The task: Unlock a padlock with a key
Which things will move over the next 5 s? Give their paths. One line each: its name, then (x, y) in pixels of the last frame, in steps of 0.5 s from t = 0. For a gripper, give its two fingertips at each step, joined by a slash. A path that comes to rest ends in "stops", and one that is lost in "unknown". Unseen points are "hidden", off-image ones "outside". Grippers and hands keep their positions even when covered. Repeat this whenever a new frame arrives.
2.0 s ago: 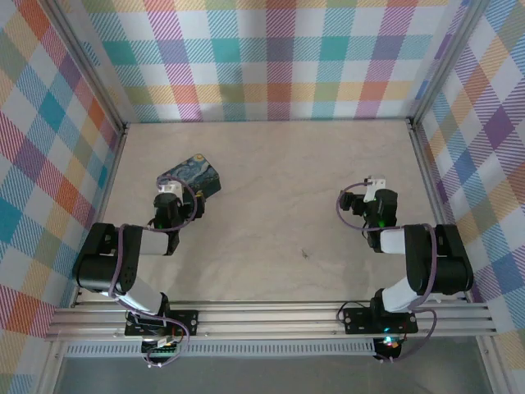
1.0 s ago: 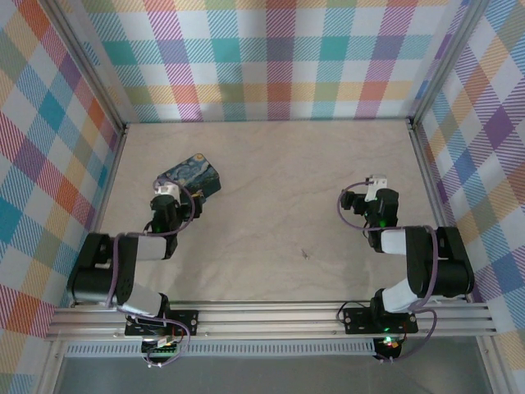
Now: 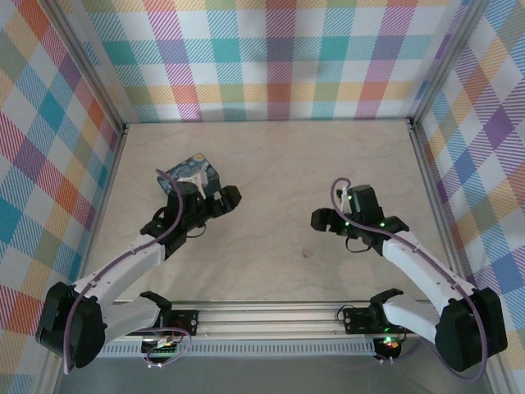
small metal key: (305, 254) hidden hidden hidden hidden hidden hidden (285, 208) (283, 207) stops
robot's left gripper: (217, 197)/(239, 190) (242, 210)/(262, 205) (245, 212)/(265, 206) (245, 212)/(265, 206) (244, 212)/(264, 206) (240, 209)/(261, 204) (253, 198)/(267, 192) (277, 196)/(285, 195) (283, 198)/(286, 197) (280, 195)/(280, 195) (279, 192)/(279, 192)
robot's right gripper: (317, 215)/(338, 217) (308, 249)/(323, 250) (303, 252)/(315, 252) (303, 253)/(311, 253) (307, 253)/(310, 253) (304, 251)/(304, 251) (293, 222)/(293, 222) (288, 208)/(288, 208) (286, 206)/(286, 206) (290, 202)/(296, 203) (298, 197)/(301, 196)

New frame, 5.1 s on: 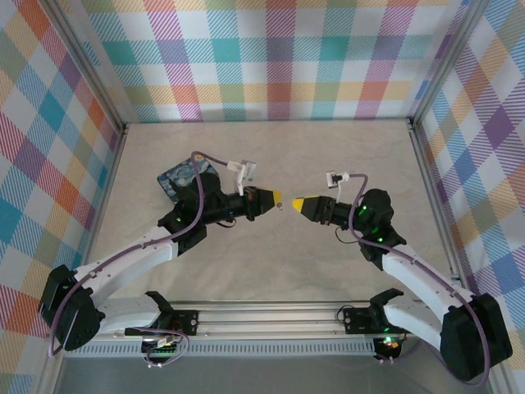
blue Starry Night tin box: (189, 182) (189, 182) (189, 182) (189, 182) (189, 182) (189, 182) (189, 182) (190, 182) (203, 186) (232, 197) (253, 203)
small metal key: (280, 204) (280, 207) (279, 207) (279, 208) (282, 210) (284, 212) (295, 220) (299, 224) (303, 224) (310, 221) (313, 219)
small blue padlock: hidden hidden hidden hidden hidden hidden (201, 197) (201, 197) (210, 201) (230, 215) (245, 223)
robot's left gripper: (280, 192)/(280, 192) (282, 195)/(282, 195) (281, 195)/(281, 195) (282, 195)/(282, 195) (281, 194)/(281, 194) (250, 177)/(263, 180) (212, 167)/(236, 168) (202, 167)/(227, 168) (208, 170)/(233, 172) (236, 195)/(261, 202) (273, 201)/(297, 210)
robot's right gripper: (294, 197)/(297, 195) (285, 198)/(286, 197) (281, 202)/(282, 201) (280, 202)/(280, 201) (280, 202)/(280, 202) (288, 210)/(288, 209) (300, 220)/(300, 220) (303, 223)/(303, 223) (311, 221)/(311, 221) (319, 218)/(319, 218) (320, 221)/(320, 221)

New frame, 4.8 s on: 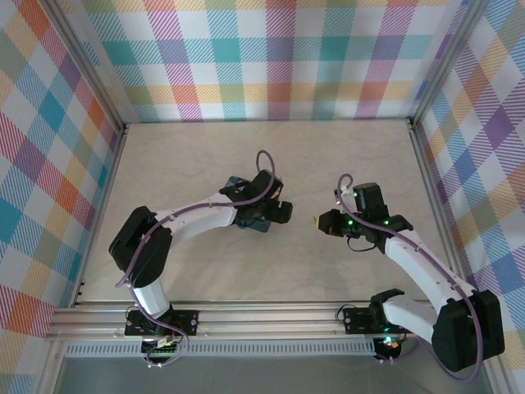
small metal key: (315, 219) (311, 219) (283, 210) (266, 198) (263, 196) stops
robot's left gripper: (263, 202)/(288, 210) (271, 197)/(296, 206) (231, 210)/(254, 213) (238, 216)/(254, 217) (247, 221)/(260, 224) (249, 223)/(261, 227) (253, 223)/(262, 225) (254, 222)/(263, 224) (254, 222)/(262, 222) stops
robot's right gripper: (320, 219)/(320, 219) (317, 221)/(317, 221) (291, 214)/(291, 214) (266, 195)/(266, 195) stops

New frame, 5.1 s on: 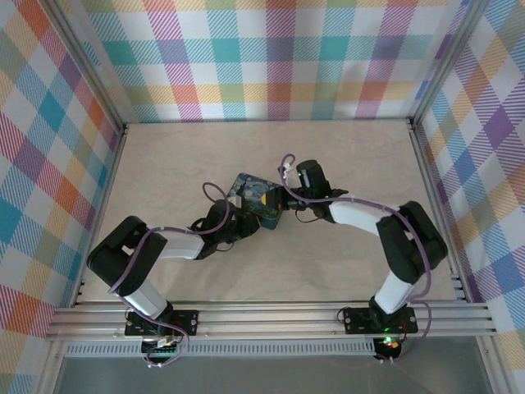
small metal key: (262, 198) (279, 216) (274, 231) (271, 233) (268, 228) (267, 227) stops
robot's right gripper: (264, 195)/(264, 195) (284, 215)/(284, 215) (278, 230)/(278, 230) (276, 233)/(276, 233) (273, 226)/(273, 225) (272, 224)/(272, 224) (272, 223)/(272, 223) (271, 221)/(271, 221) stops

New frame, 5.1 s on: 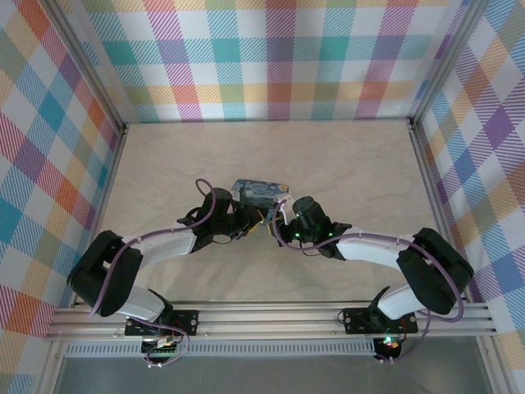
robot's right gripper: (269, 220)/(269, 220) (269, 220)/(269, 220) (267, 220)/(267, 220) (267, 220)/(267, 220) (267, 220)/(267, 220) (269, 223)/(269, 223) (266, 225)/(266, 225) (265, 227)/(265, 227) (265, 227)/(265, 227) (268, 232)/(268, 232) (268, 231)/(268, 230)

